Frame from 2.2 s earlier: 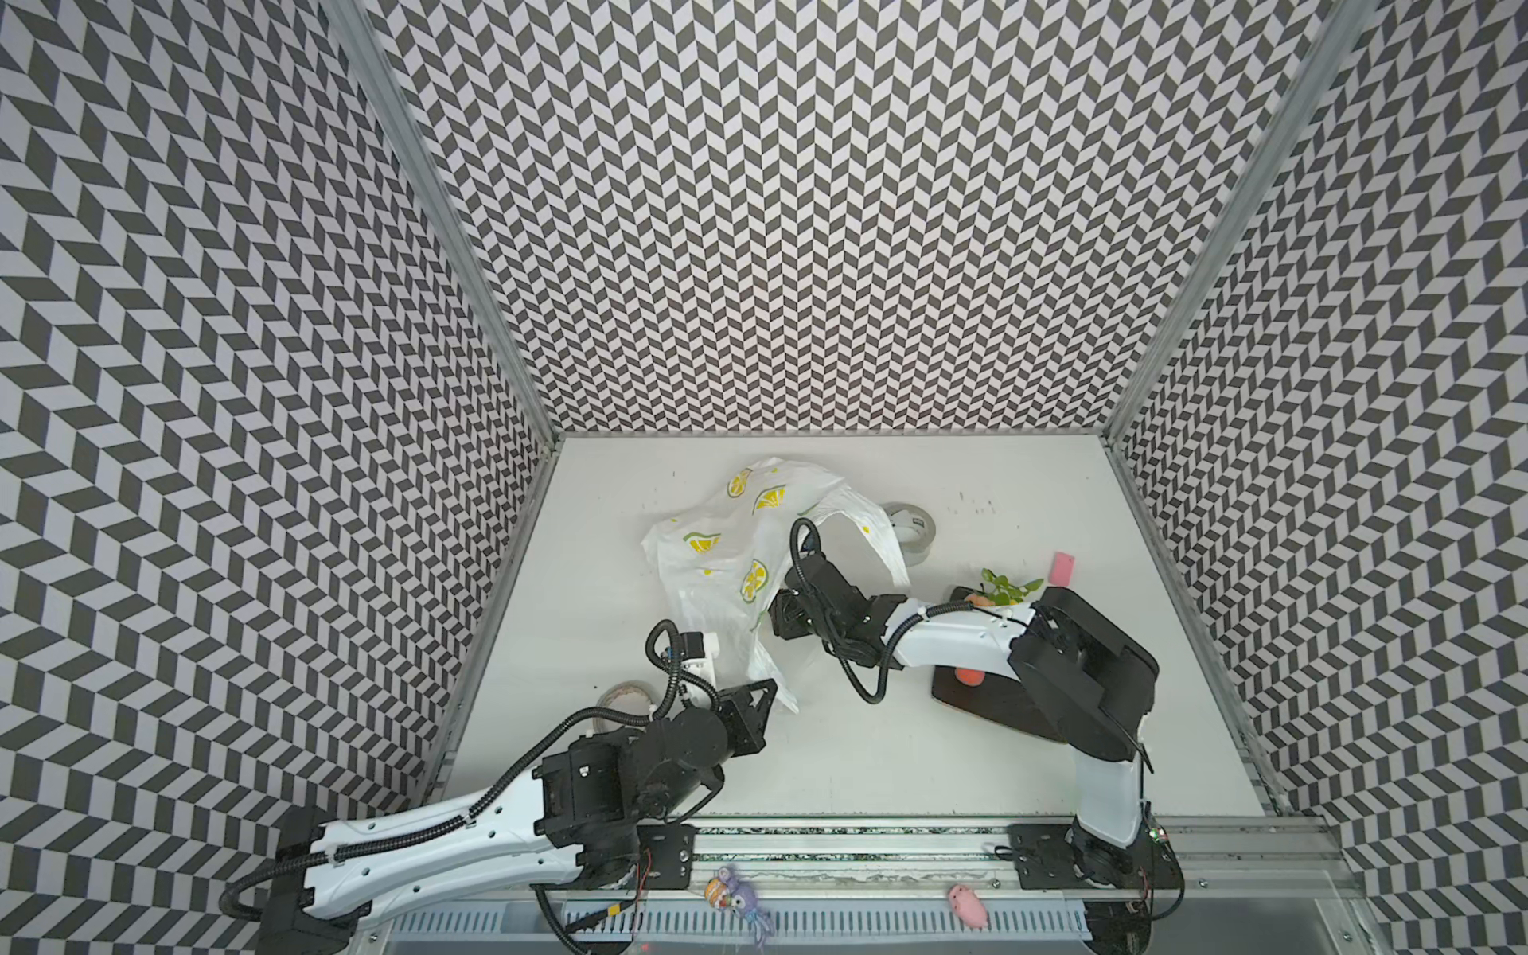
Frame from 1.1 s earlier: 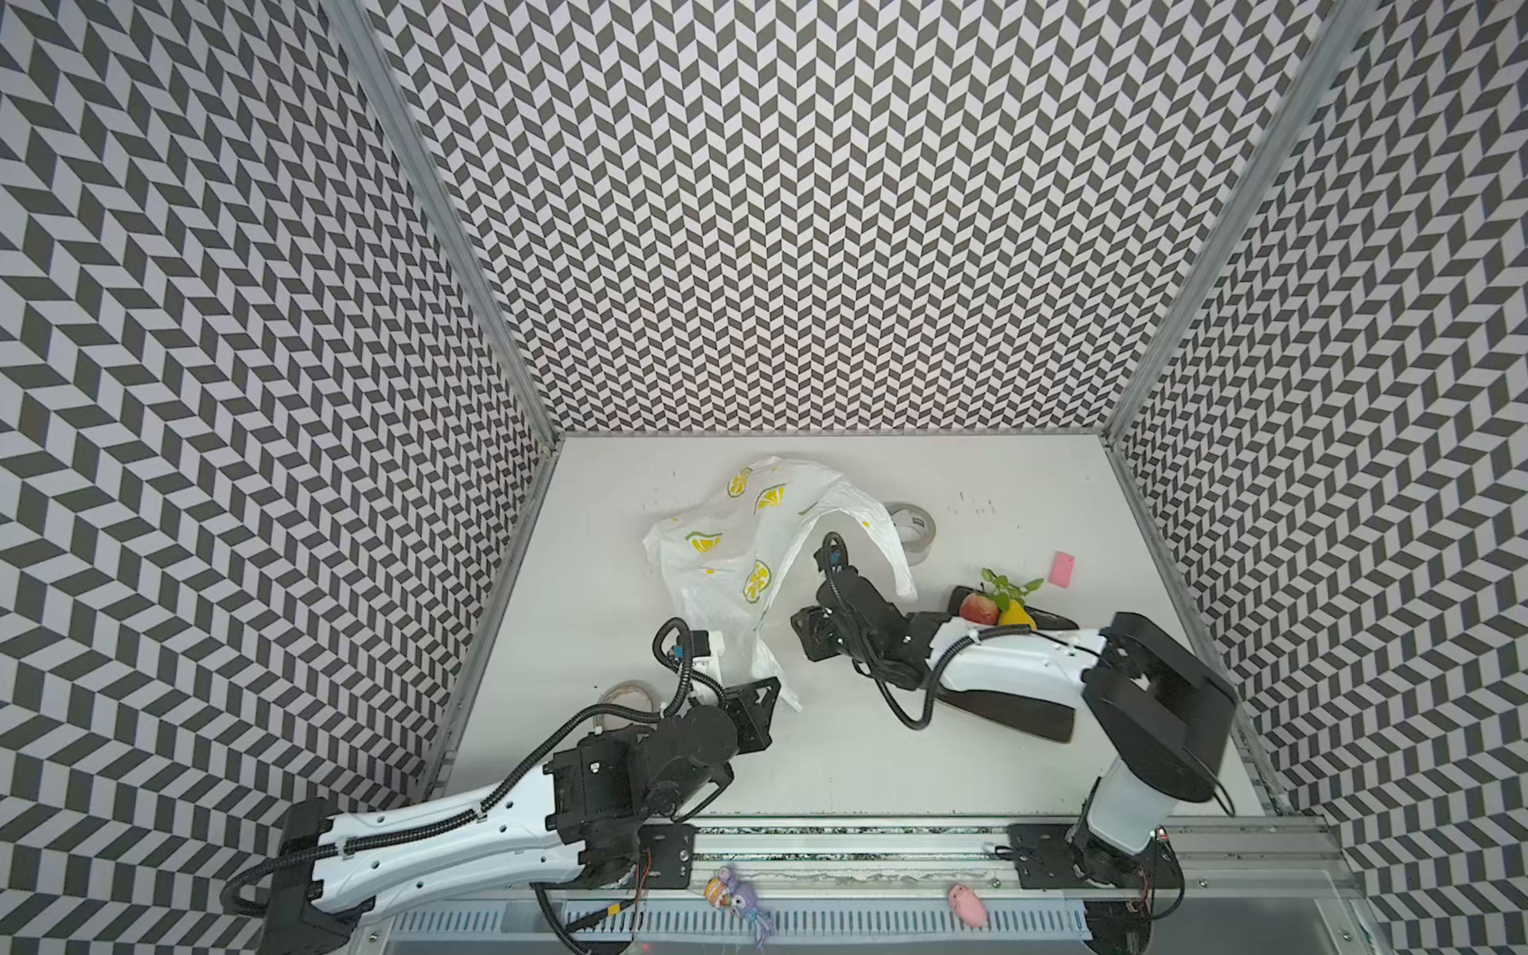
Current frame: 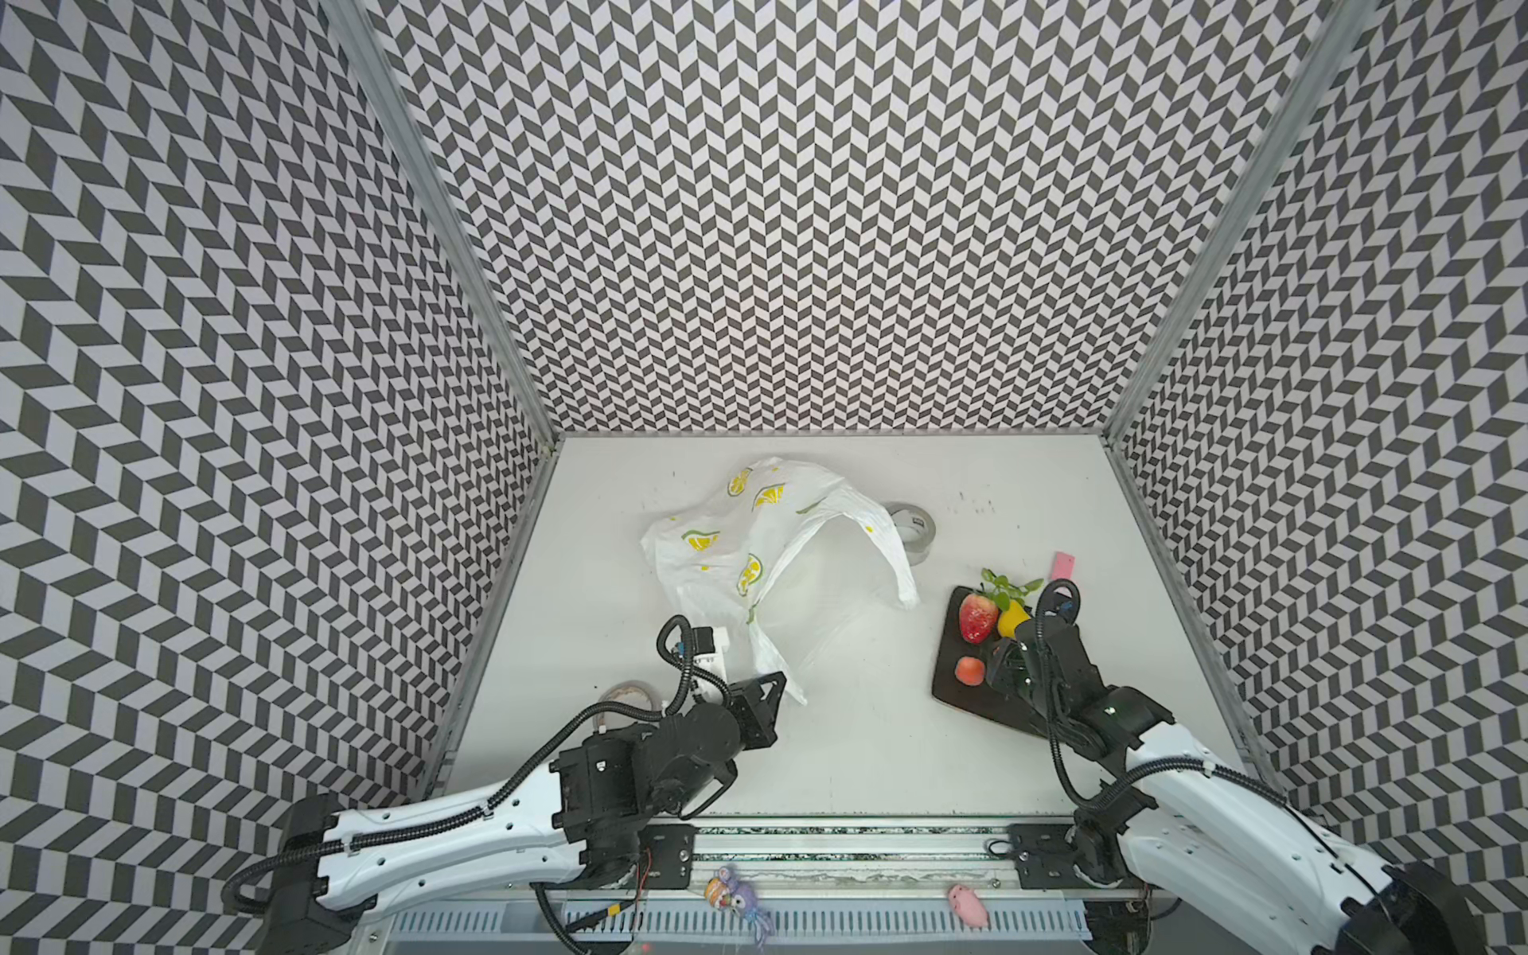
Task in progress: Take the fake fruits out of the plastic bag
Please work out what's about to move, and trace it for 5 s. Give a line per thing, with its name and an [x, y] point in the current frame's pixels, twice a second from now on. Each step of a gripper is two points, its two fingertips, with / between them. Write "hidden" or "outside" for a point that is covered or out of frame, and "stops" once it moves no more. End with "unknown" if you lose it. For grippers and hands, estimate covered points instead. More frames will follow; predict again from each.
red-orange fake strawberry: hidden hidden hidden hidden hidden hidden hidden hidden hidden [768, 611] [815, 627]
left gripper: [783, 673]/[786, 678] [783, 673]/[786, 678] [781, 676]/[783, 680] [778, 676]/[781, 680] [761, 681]/[764, 686] [751, 684]/[754, 689] [760, 676]/[763, 680] [773, 665]/[776, 670] [771, 663]/[774, 668] [761, 669]/[763, 674] [756, 673]/[759, 678]
right gripper: [996, 654]/[998, 683] [993, 657]/[996, 685] [1015, 609]/[1003, 647] [821, 649]/[840, 683] [762, 621]/[775, 651] [762, 590]/[756, 616] [762, 578]/[761, 606] [754, 558]/[758, 594] [752, 562]/[753, 595] [767, 595]/[757, 620] [808, 612]/[818, 645]

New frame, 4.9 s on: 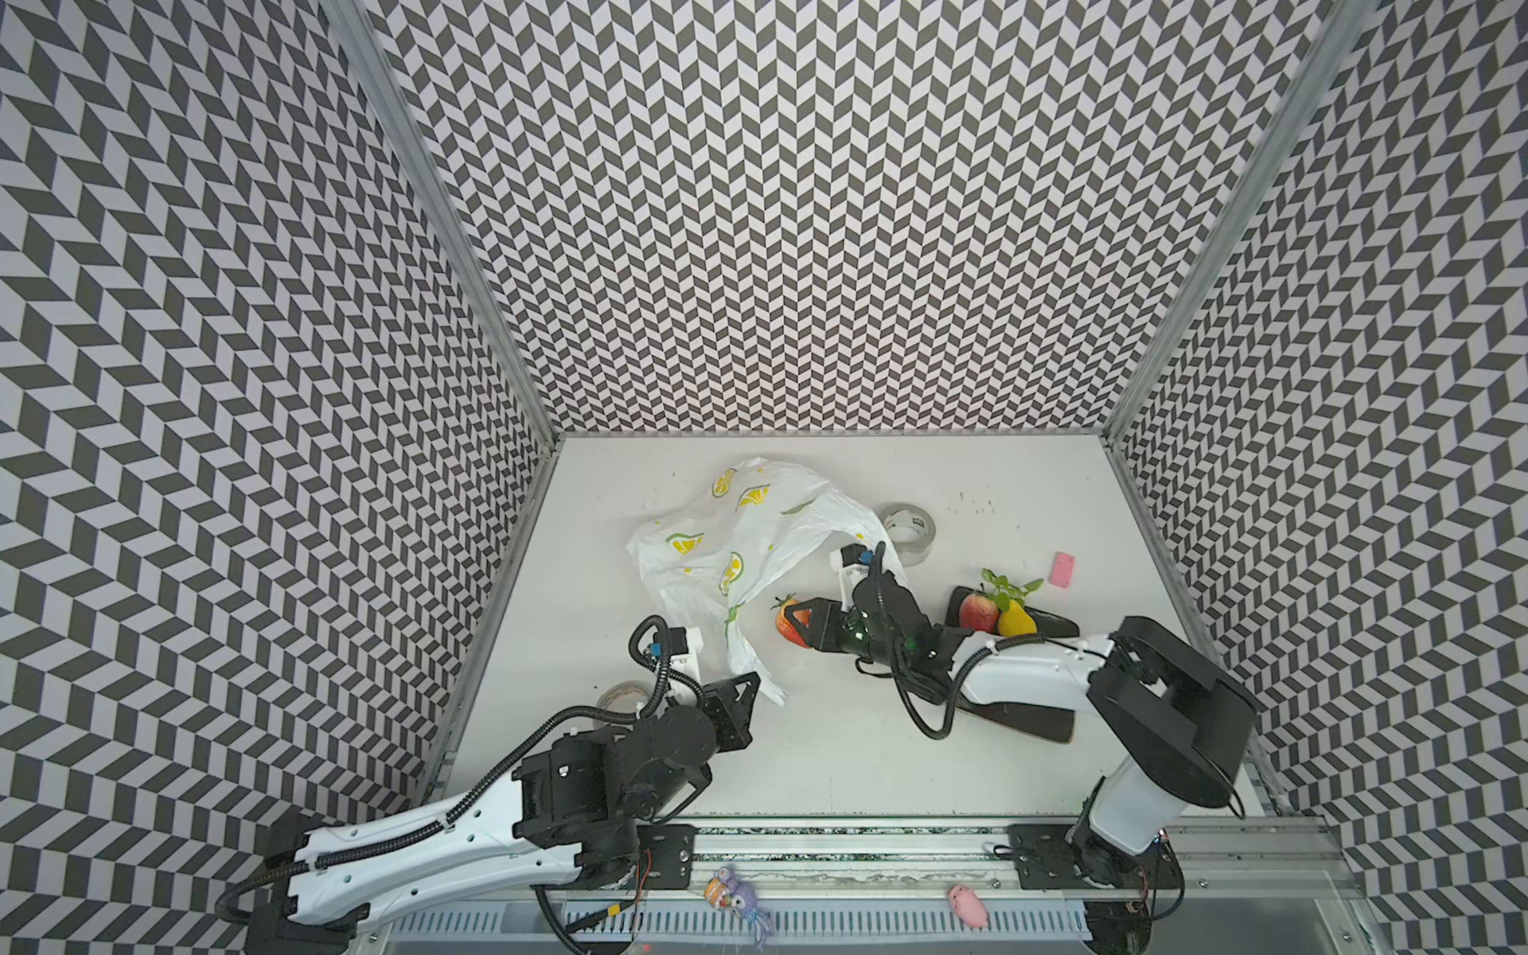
red-orange fake strawberry: [795, 621] [894, 650] [1000, 641] [1026, 669] [1032, 680] [1034, 688] [1034, 690] [1034, 690] [1034, 690] hidden hidden
right gripper: [788, 606]/[797, 637] [891, 636]/[901, 673] [1002, 629]/[996, 662] [1022, 653]/[1017, 684] [1024, 637]/[1015, 671] [1020, 602]/[1005, 639] [894, 631]/[900, 668] [788, 644]/[809, 678] [759, 606]/[773, 637] [754, 578]/[766, 612] [753, 554]/[761, 591]

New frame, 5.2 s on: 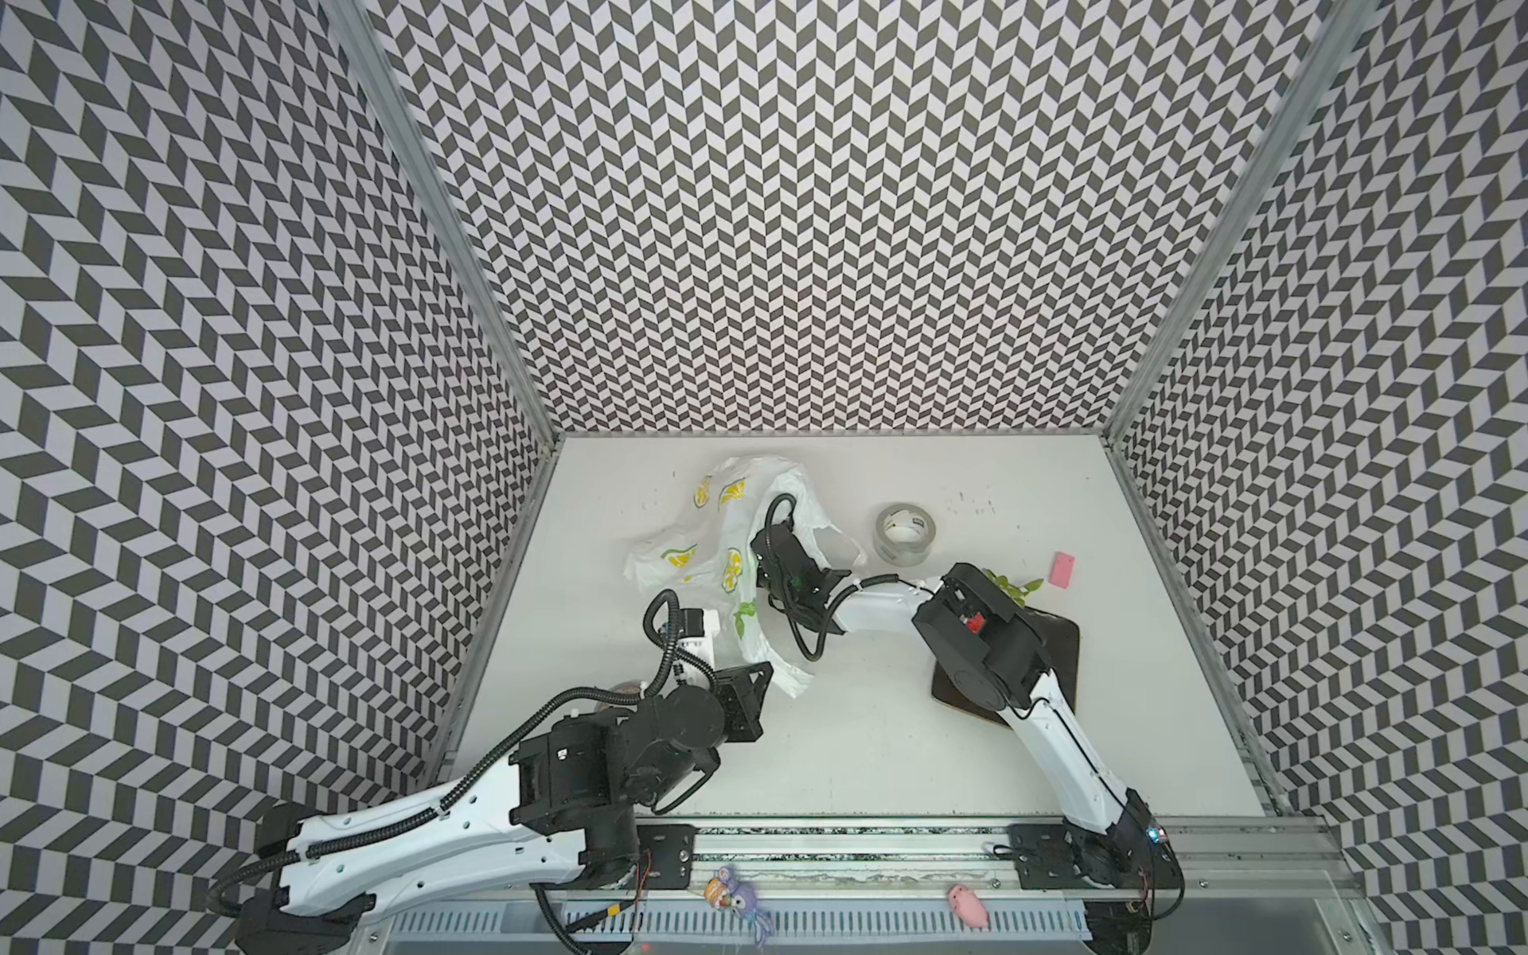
white lemon-print plastic bag: [740, 547] [739, 546] [741, 547] [747, 548] [787, 554] [801, 565] [806, 578] [823, 595] [830, 591] [826, 607] [824, 612]
green fake pear: hidden hidden hidden [793, 594] [823, 627] [832, 677] [836, 727] [857, 765] [864, 749] stops
left gripper: [769, 661]/[771, 666] [769, 661]/[771, 666] [764, 667]/[767, 672] [759, 674]/[761, 679] [760, 670]/[763, 675] [776, 665]/[778, 670] [791, 658]/[794, 663] [793, 648]/[802, 653] [777, 647]/[813, 649] [757, 580]/[789, 577] [774, 535]/[791, 560]
right gripper: [752, 544]/[759, 583] [745, 534]/[754, 569] [757, 553]/[760, 581] [774, 576]/[780, 603] [808, 617]/[824, 649] [815, 670]/[838, 701] [818, 725]/[847, 752] [836, 773]/[872, 793] [845, 751]/[876, 775] stops

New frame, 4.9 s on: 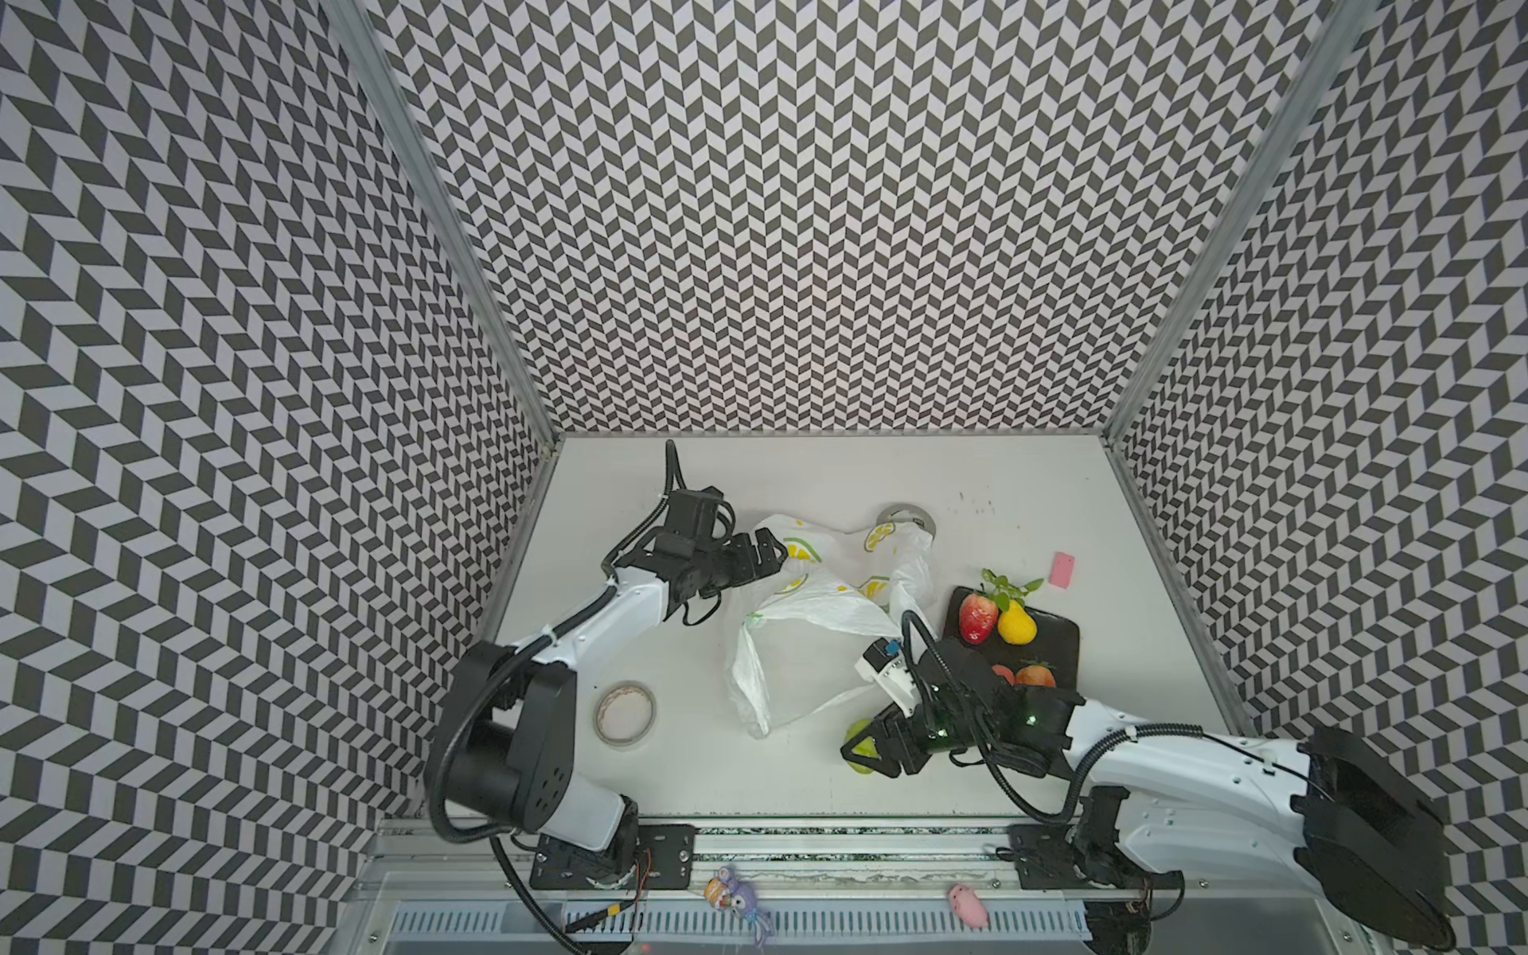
white lemon-print plastic bag: [824, 611] [824, 614] [800, 594] [768, 563] [762, 578] [766, 601] stops
green fake pear: [862, 745] [859, 745] [865, 765] [874, 798] [914, 661] [975, 643] [993, 645] stops
left gripper: [769, 530]/[786, 556] [795, 554]/[812, 573] [772, 556]/[777, 563] [708, 536]/[712, 543] [695, 559]/[697, 566] [699, 571]/[701, 578] stops
right gripper: [843, 747]/[874, 769] [840, 750]/[874, 771] [848, 772]/[880, 791] [858, 809]/[893, 824] [895, 657]/[919, 685] [962, 626]/[969, 661] [984, 626]/[984, 661] [988, 613]/[986, 652] [993, 598]/[988, 641] [888, 674]/[907, 711] [788, 744]/[828, 777]

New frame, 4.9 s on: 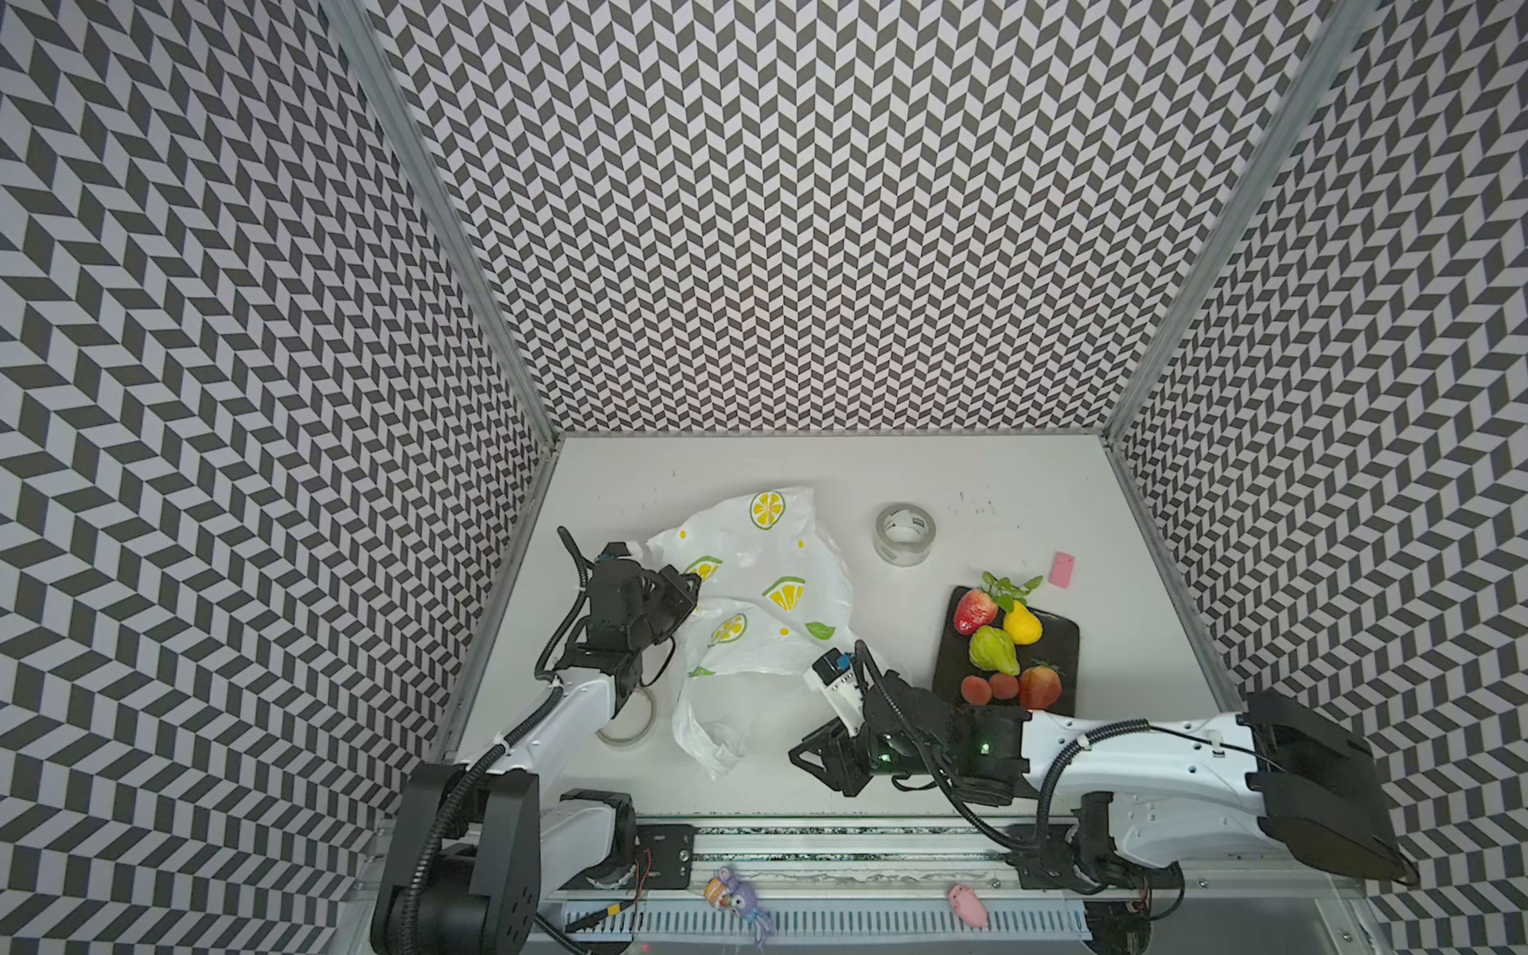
white lemon-print plastic bag: [766, 611] [772, 611] [780, 610] [784, 611] [781, 619] [793, 610] [805, 606] [802, 609] stops
left gripper: [697, 575]/[700, 583] [722, 575]/[723, 594] [752, 578]/[751, 613] [768, 564]/[766, 610] [740, 494]/[740, 533] [761, 474]/[761, 509] [771, 470]/[769, 509] [766, 477]/[764, 513] [781, 451]/[778, 499] [866, 532]/[862, 578] [940, 602]/[941, 644]
right gripper: [790, 754]/[833, 785] [809, 692]/[834, 727] [837, 626]/[844, 664] [862, 585]/[859, 624] [871, 635]/[885, 669] [869, 643]/[893, 681] [869, 647]/[895, 685] [867, 652]/[893, 688] [874, 645]/[898, 680] [917, 649]/[932, 689] [962, 663]/[963, 701]

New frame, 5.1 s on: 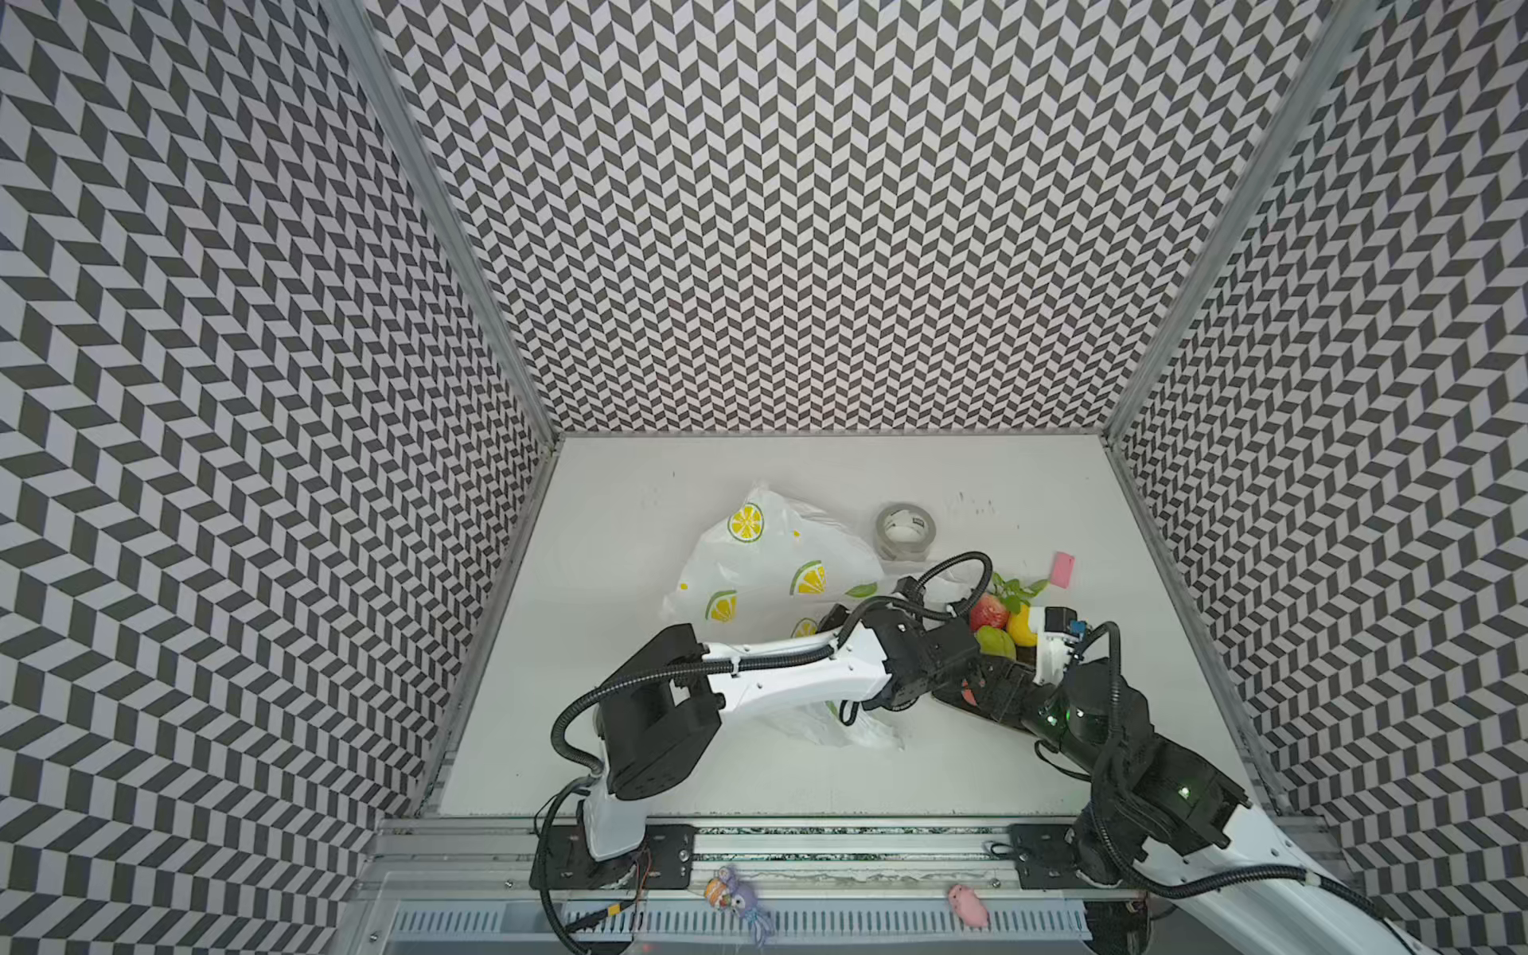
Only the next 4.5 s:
left gripper: [960, 621]/[962, 661] [944, 608]/[951, 645] [921, 604]/[926, 627] [900, 609]/[905, 628] [892, 617]/[894, 638] [880, 619]/[881, 642] [861, 624]/[855, 654] [844, 641]/[830, 679] [834, 654]/[819, 692] [840, 654]/[824, 692]
right gripper: [974, 666]/[972, 704] [955, 670]/[958, 709] [899, 687]/[926, 725] [873, 668]/[897, 707] [867, 647]/[877, 681] [852, 634]/[857, 667] [836, 621]/[841, 655] [845, 629]/[855, 665] stops

